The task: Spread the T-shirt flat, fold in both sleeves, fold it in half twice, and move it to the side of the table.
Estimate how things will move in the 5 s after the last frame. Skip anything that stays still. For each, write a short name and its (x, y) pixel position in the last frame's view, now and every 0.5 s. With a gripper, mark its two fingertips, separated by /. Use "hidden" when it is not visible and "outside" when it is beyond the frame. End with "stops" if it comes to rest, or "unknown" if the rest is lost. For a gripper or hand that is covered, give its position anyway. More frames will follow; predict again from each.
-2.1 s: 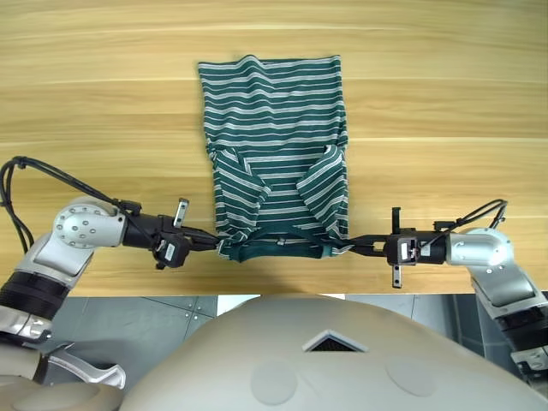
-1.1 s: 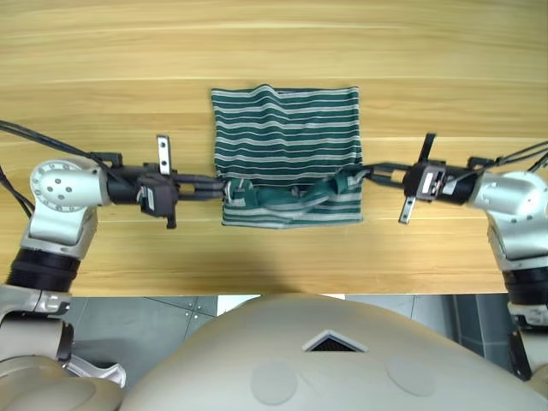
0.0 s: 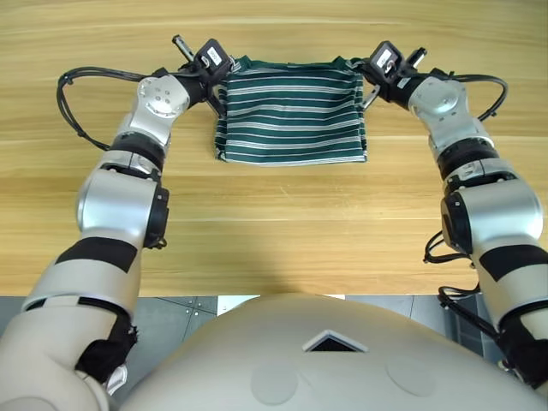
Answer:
green striped T-shirt: (292, 113) (291, 116) (291, 113) (289, 132) (285, 162) (288, 164) (299, 170) (302, 188) (297, 174) (299, 160) (305, 170)
left gripper: (235, 69)/(234, 65) (245, 81)/(242, 78) (212, 39)/(192, 36) (210, 10)/(191, 9) (216, 9)/(197, 4) (230, 10)/(211, 2) (237, 15)/(217, 5) (239, 15)/(220, 7) (242, 15)/(224, 6) (243, 18)/(224, 8) (247, 23)/(228, 11)
right gripper: (352, 67)/(354, 63) (337, 86)/(340, 83) (354, 32)/(393, 22) (341, 131)/(370, 88) (328, 191)/(342, 131) (327, 167)/(347, 101) (340, 169)/(356, 115) (310, 218)/(319, 161) (279, 157)/(292, 105) (283, 142)/(302, 92) (295, 137)/(321, 82)

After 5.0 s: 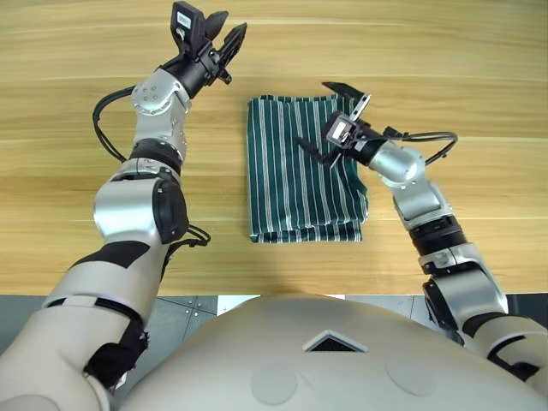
green striped T-shirt: (305, 170) (305, 170) (305, 170) (305, 170) (305, 170) (305, 169) (306, 168) (305, 168) (305, 193) (309, 185) (314, 158)
left gripper: (247, 23)/(228, 11) (216, 176)/(214, 154) (236, 224)/(240, 205) (239, 230)/(247, 205) (251, 243)/(259, 218) (261, 238)/(271, 212) (259, 236)/(265, 222) (259, 231)/(262, 226) (248, 245)/(251, 241) (259, 212)/(261, 205) (261, 130)/(260, 124)
right gripper: (295, 137)/(321, 82) (367, 215)/(377, 162) (355, 254)/(353, 206) (344, 241)/(345, 193) (347, 240)/(348, 190) (351, 232)/(352, 201) (350, 223)/(351, 214) (350, 222)/(350, 217) (352, 250)/(352, 245) (355, 214)/(356, 208) (360, 141)/(362, 137)

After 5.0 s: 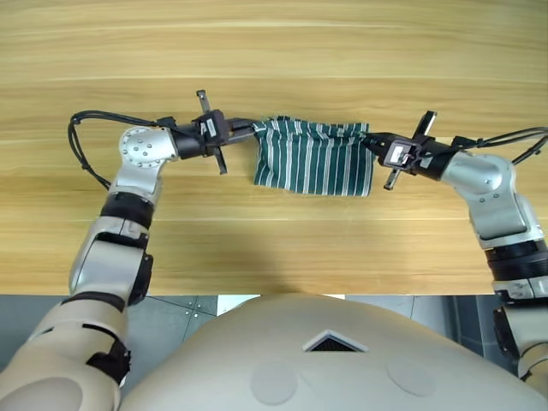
green striped T-shirt: (314, 158) (315, 146) (315, 134) (315, 132) (315, 129) (315, 127) (342, 122) (369, 117) (450, 134) (479, 147) (479, 146)
left gripper: (261, 130)/(260, 124) (266, 118)/(259, 105) (271, 106)/(258, 86) (271, 108)/(261, 91) (270, 110)/(263, 96) (270, 111)/(266, 100) (272, 119)/(269, 112) (273, 127)/(273, 123) (268, 122)/(268, 120) (250, 92)/(248, 89) (219, 67)/(216, 64)
right gripper: (360, 141)/(362, 137) (358, 131)/(369, 119) (356, 121)/(375, 102) (330, 114)/(345, 98) (304, 108)/(315, 93) (278, 102)/(284, 89) (322, 91)/(327, 83) (365, 80)/(369, 76) (473, 96)/(477, 96) (518, 45)/(522, 45) (458, 17)/(462, 16)

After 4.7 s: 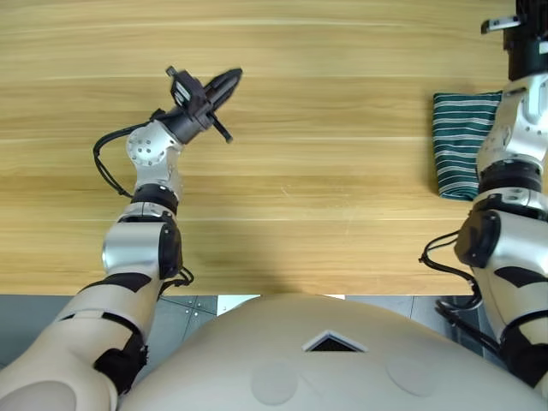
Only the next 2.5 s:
left gripper: (242, 72)/(240, 69) (203, 64)/(201, 62) (176, 64)/(174, 62) (172, 62)/(169, 60) (173, 56)/(171, 54) (176, 72)/(174, 70)
right gripper: (527, 0)/(533, 0) (411, 28)/(415, 27) (337, 27)/(341, 26) (356, 17)/(361, 17) (390, 51)/(393, 50) (377, 73)/(380, 71)

